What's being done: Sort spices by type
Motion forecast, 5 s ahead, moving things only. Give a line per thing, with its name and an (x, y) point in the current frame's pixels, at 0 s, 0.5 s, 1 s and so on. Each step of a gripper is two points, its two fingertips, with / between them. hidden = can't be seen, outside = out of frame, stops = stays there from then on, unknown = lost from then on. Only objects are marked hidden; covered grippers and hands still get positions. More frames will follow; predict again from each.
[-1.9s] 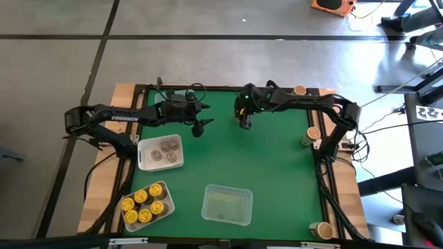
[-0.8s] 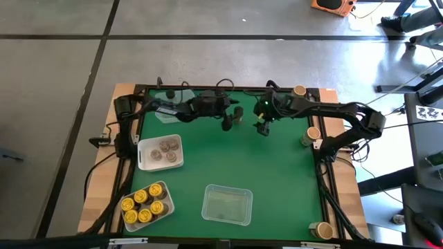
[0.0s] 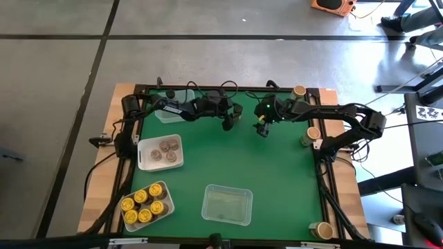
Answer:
black-capped spice bottle: (237, 114) (233, 103) (197, 96) (184, 97) stops
robot's left gripper: (238, 105)/(241, 114) (234, 97)/(237, 104) (201, 84)/(207, 91) (182, 89)/(188, 93) (183, 91)/(191, 97) (176, 82)/(186, 88) (182, 83)/(191, 91) (185, 85)/(193, 94) stops
robot's right gripper: (253, 125)/(257, 114) (253, 126)/(257, 115) (252, 124)/(256, 113) (250, 123)/(254, 111) (250, 124)/(254, 112) (254, 111)/(261, 99) (285, 87)/(297, 80) (290, 88)/(302, 83) (291, 87)/(306, 83) (286, 91)/(301, 86) (290, 92)/(305, 89)

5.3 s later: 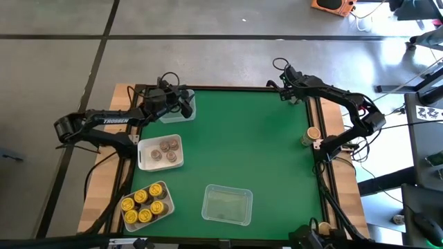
orange-lidded spice jar: (297, 95) (297, 95) (295, 97) (294, 97) (290, 96) (283, 97) (272, 102) (259, 115) (247, 133) (237, 150) (230, 163)
robot's left gripper: (186, 86)/(194, 94) (186, 86)/(194, 94) (186, 86)/(194, 94) (186, 86)/(194, 94) (186, 86)/(194, 94) (186, 86)/(194, 94) (191, 89)/(198, 99) (198, 103)/(203, 113) (202, 122)/(204, 133) (203, 142)/(202, 154) (200, 143)/(199, 155)
robot's right gripper: (291, 93)/(306, 90) (288, 93)/(303, 89) (284, 93)/(299, 88) (288, 98)/(303, 93) (284, 99)/(298, 95) (282, 98)/(292, 94) (263, 107)/(272, 101) (253, 120)/(261, 112) (244, 139)/(250, 130) (234, 159)/(239, 148) (231, 180)/(237, 170)

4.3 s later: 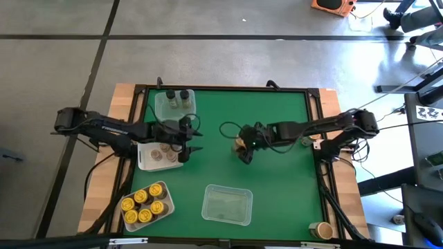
orange-lidded spice jar: (240, 145) (233, 158) (226, 171) (223, 177) (222, 190) (222, 204) (226, 185) (218, 178) (218, 172) stops
clear plastic container: (227, 205) (227, 205) (227, 205) (227, 207) (227, 213) (228, 216) (219, 194) (219, 187) (220, 180) stops
robot's right gripper: (237, 149)/(243, 139) (234, 175)/(240, 164) (226, 180)/(231, 169) (222, 184)/(226, 172) (222, 190)/(224, 178) (223, 209)/(224, 197) (223, 194)/(226, 181) (216, 185)/(219, 172) (217, 175)/(222, 162) (215, 176)/(220, 162) (226, 182)/(230, 165)

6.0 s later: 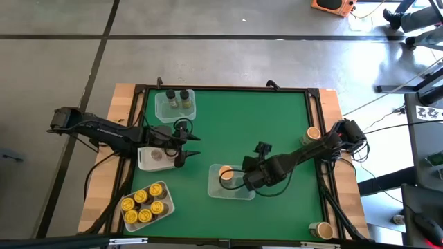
orange-lidded spice jar: (310, 136) (310, 136) (310, 136) (310, 136) (310, 136) (309, 136) (308, 136) (298, 135) (278, 138) (260, 147) (247, 166)
robot's right gripper: (249, 168)/(254, 152) (257, 156)/(265, 141) (281, 134)/(290, 120) (299, 137)/(309, 123) (301, 143)/(310, 129) (309, 140)/(319, 128) (305, 146)/(314, 135) (297, 141)/(305, 133) (277, 141)/(285, 133) (260, 152)/(266, 143) (249, 177)/(255, 166)

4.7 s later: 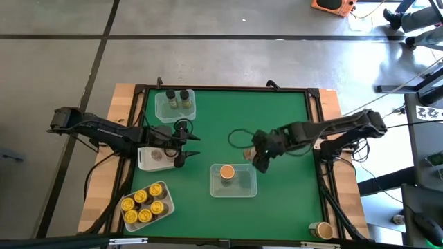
orange-lidded spice jar: (253, 152) (243, 175) stops
robot's right gripper: (255, 161)/(261, 150) (246, 182)/(251, 172) (245, 183)/(251, 172) (244, 184)/(252, 170) (263, 189)/(275, 175) (299, 215)/(315, 203) (311, 231)/(330, 221) (318, 233)/(338, 228) (315, 235)/(335, 229) (310, 235)/(329, 229) (305, 240)/(319, 235)

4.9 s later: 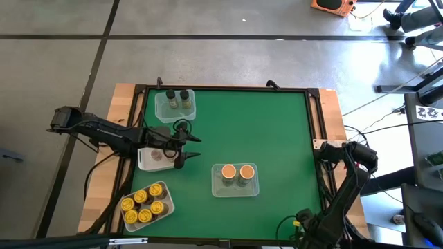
orange-lidded spice jar: hidden (277, 215) (243, 190) (234, 183) stops
robot's left gripper: (201, 142)/(201, 154) (201, 142)/(201, 155) (201, 144)/(200, 156) (201, 144)/(200, 156) (201, 144)/(200, 156) (201, 143)/(200, 155) (194, 139)/(194, 143) (185, 136)/(185, 136) (186, 135)/(186, 136) (183, 137)/(183, 137) (179, 137)/(179, 137)
robot's right gripper: (308, 242)/(323, 236) (277, 218)/(288, 210) (245, 198)/(255, 188) (239, 191)/(247, 181) (236, 192)/(246, 179) (247, 183)/(254, 168) (262, 161)/(263, 157) (268, 153)/(269, 152) (274, 142)/(274, 142) stops

